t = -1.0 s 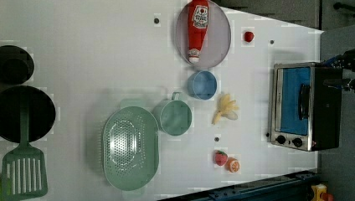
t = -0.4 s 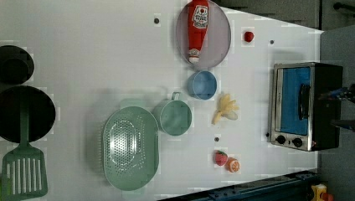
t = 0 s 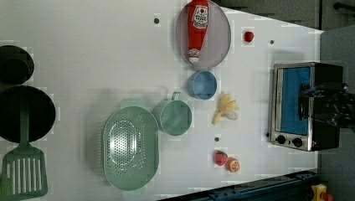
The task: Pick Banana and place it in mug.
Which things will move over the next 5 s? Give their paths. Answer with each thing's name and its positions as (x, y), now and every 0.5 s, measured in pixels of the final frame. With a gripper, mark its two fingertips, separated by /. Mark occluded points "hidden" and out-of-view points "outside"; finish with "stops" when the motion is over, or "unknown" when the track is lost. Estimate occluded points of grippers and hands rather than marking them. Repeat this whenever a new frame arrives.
peeled yellow toy banana: (225, 109) (225, 109) (225, 109) (226, 109) (229, 107) (246, 97) (281, 89) (268, 95) (217, 117) (187, 117) (179, 113)
black two-finger gripper: (300, 94)/(314, 118) (249, 100)/(267, 109) (230, 106)/(241, 109) (221, 108)/(227, 110) (224, 107)/(228, 108) (241, 98)/(245, 99) (274, 90)/(278, 92) (262, 97)/(266, 98) (210, 117)/(215, 119) (182, 117)/(186, 118) (178, 111)/(184, 113)

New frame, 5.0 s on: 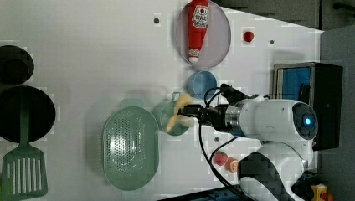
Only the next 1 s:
peeled yellow toy banana: (180, 113) (171, 114) (171, 114)
black two-finger gripper: (177, 111)/(183, 113) (203, 104)/(218, 112) (299, 83)/(307, 106)

